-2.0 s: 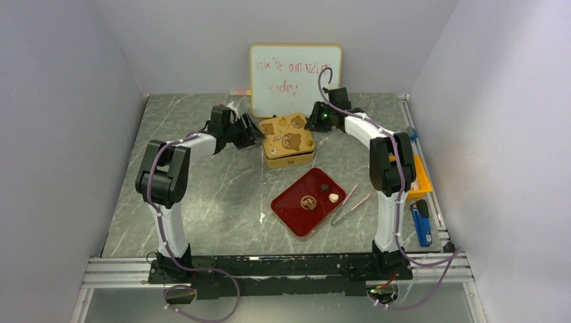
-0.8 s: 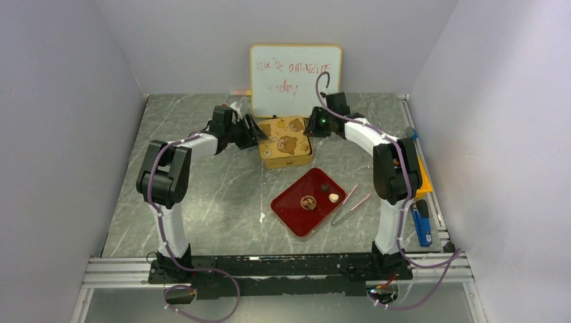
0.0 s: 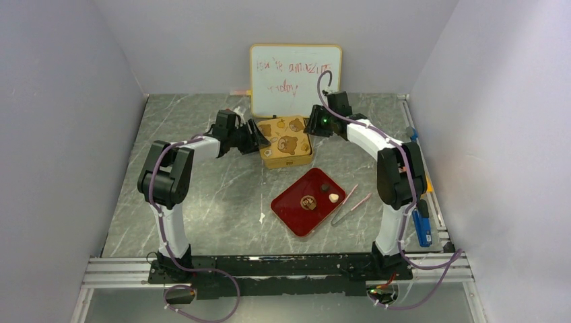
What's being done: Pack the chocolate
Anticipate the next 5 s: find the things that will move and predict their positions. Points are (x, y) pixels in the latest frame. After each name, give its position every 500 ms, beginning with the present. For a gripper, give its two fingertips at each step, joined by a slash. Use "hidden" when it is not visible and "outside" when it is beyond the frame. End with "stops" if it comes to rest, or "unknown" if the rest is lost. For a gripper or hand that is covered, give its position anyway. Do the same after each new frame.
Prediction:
robot's left gripper: (260, 149)/(270, 144) (260, 149)/(270, 144) (262, 149)/(270, 145) (263, 148)/(268, 145) (262, 151)/(266, 148) (261, 150)/(265, 147) (258, 144)/(261, 141) (260, 141)/(261, 139) (259, 129)/(259, 127) (263, 132)/(263, 131) (262, 136)/(262, 135)

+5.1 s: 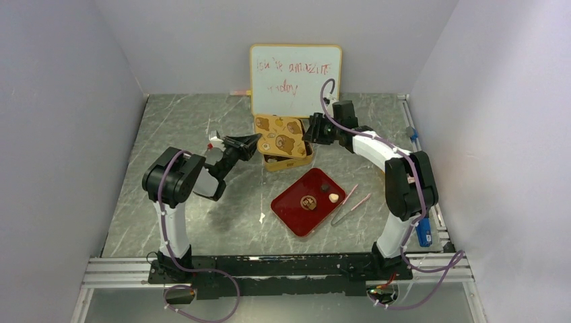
robot's left gripper: (262, 135)/(261, 134) (263, 140)/(263, 139) (265, 143)/(264, 142) (266, 144)/(265, 143) (266, 145)/(266, 144) (267, 146)/(266, 145) (265, 153)/(264, 147) (261, 161)/(260, 153) (261, 151)/(261, 144) (263, 145)/(263, 138) (257, 151)/(259, 144)

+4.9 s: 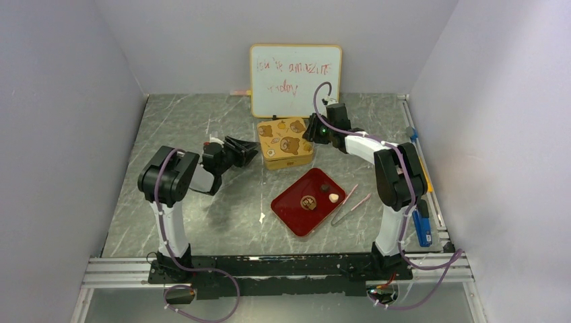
robot's left gripper: (258, 150)/(259, 143) (256, 150)/(259, 143) (250, 144)/(252, 138) (252, 138)/(255, 132) (255, 138)/(259, 132) (257, 140)/(260, 135) (256, 142)/(260, 137) (255, 142)/(260, 137) (258, 119)/(260, 118) (270, 121)/(270, 121) (265, 121)/(265, 121)

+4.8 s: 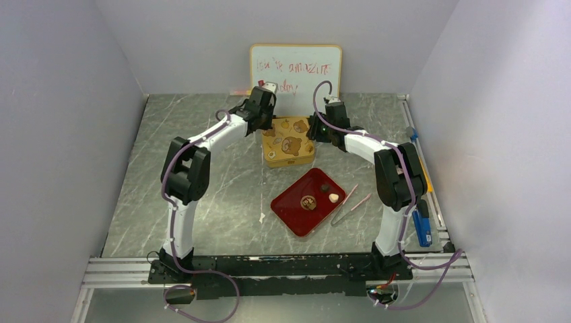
robot's left gripper: (267, 123)/(267, 123) (266, 122)/(266, 122) (269, 125)/(269, 125) (269, 126)/(269, 126) (269, 126)/(269, 126) (269, 126)/(269, 126) (270, 126)/(270, 126) (271, 126)/(271, 126) (268, 123)/(270, 123) (247, 119)/(252, 118) (257, 134)/(261, 132)
robot's right gripper: (309, 135)/(316, 136) (309, 135)/(316, 136) (309, 135)/(316, 136) (311, 133)/(319, 134) (314, 128)/(315, 128) (311, 126)/(311, 125) (310, 150)/(311, 150) (309, 148)/(309, 148) (305, 134)/(308, 134) (307, 136)/(316, 136) (311, 136)/(321, 137)

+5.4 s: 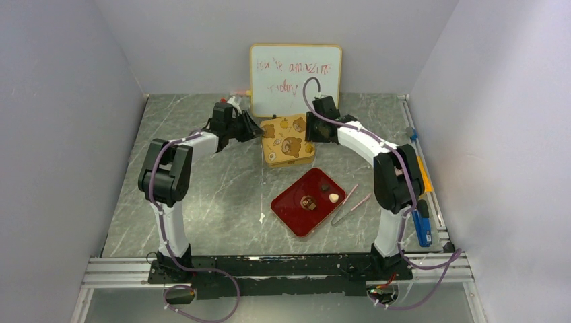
robot's right gripper: (307, 138)/(316, 139) (308, 137)/(317, 138) (304, 137)/(314, 138) (302, 133)/(312, 135) (299, 129)/(310, 131) stops

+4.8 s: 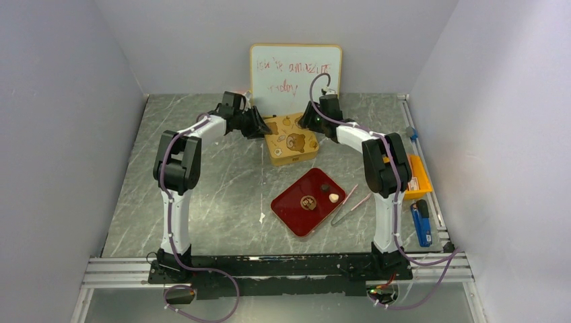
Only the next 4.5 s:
robot's left gripper: (266, 138)/(271, 135) (265, 138)/(271, 135) (263, 138)/(270, 134) (259, 140)/(270, 134) (253, 141)/(265, 135) (248, 143)/(261, 137) (247, 147)/(260, 140) (259, 148)/(272, 143) (262, 159)/(274, 155) (261, 156)/(274, 152)

